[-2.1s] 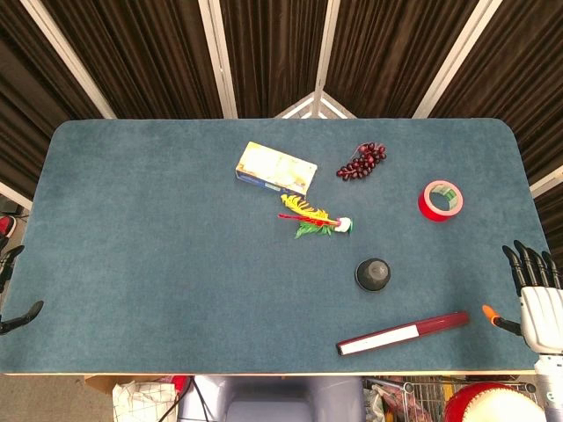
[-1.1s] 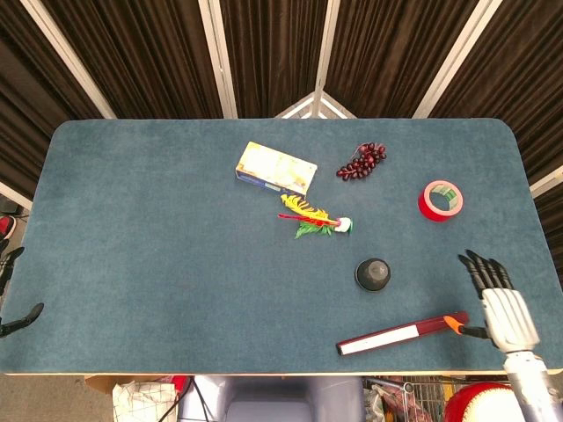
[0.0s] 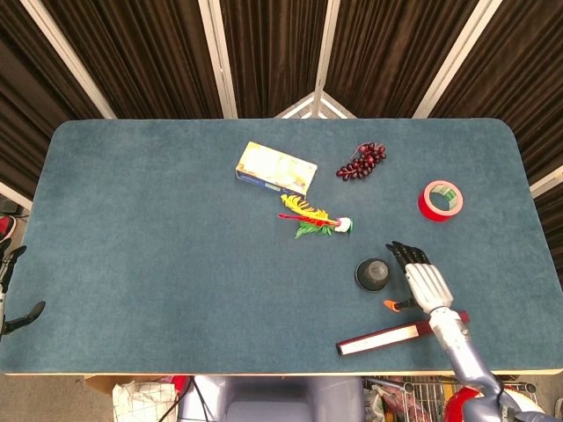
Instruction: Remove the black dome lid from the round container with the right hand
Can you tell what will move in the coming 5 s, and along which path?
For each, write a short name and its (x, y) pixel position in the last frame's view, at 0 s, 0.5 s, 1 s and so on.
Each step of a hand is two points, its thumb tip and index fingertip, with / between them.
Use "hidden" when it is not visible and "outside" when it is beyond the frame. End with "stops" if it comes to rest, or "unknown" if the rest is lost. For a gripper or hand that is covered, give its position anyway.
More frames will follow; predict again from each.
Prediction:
black dome lid: (373, 274) (373, 274) (373, 274) (373, 274) (371, 273) (366, 270) (353, 266) (332, 248) (332, 238) (360, 227) (346, 241)
round black container base: (371, 276) (371, 276) (371, 276) (371, 276) (370, 275) (364, 272) (352, 267) (330, 249) (328, 240) (359, 227) (344, 242)
right robot hand: (384, 302)/(386, 245) (373, 297)/(372, 243) (368, 294)/(366, 241) (367, 293)/(366, 244) (365, 292)/(363, 251) (360, 289)/(357, 252) (347, 286)/(345, 249) (323, 270)/(322, 227) (321, 263)/(320, 219) (355, 248)/(350, 208) (337, 264)/(335, 223)

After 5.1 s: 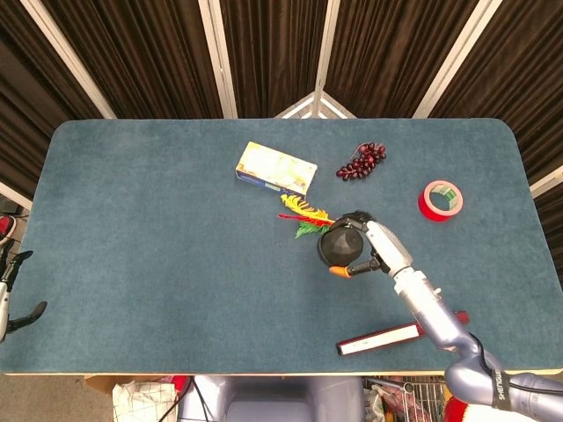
black dome lid: (340, 245) (354, 239) (363, 247) (363, 258) (364, 258) (363, 260) (362, 260) (362, 259) (362, 261) (364, 251) (392, 246)
round black container base: (339, 246) (352, 239) (361, 247) (361, 259) (362, 260) (361, 262) stops
right robot hand: (330, 269)/(330, 228) (345, 261)/(343, 222) (357, 267)/(354, 229) (356, 277)/(354, 241) (358, 278)/(356, 242) (358, 279)/(355, 241) (358, 279)/(355, 236) (360, 278)/(356, 230) (360, 276)/(356, 234) (361, 266)/(360, 226) (387, 260)/(388, 222)

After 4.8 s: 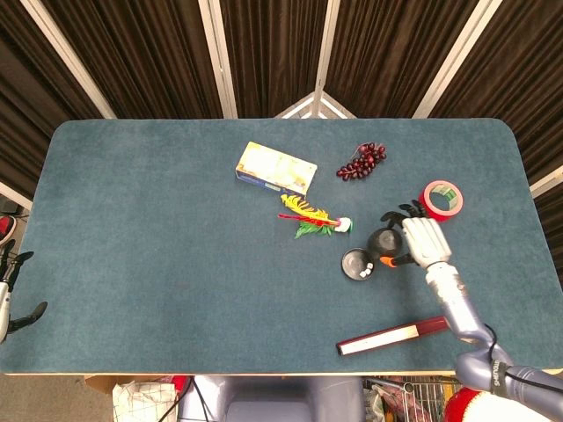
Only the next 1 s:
black dome lid: (385, 244) (401, 249) (404, 255)
right robot hand: (381, 258)/(381, 220) (397, 262)/(398, 224) (399, 270)/(399, 222)

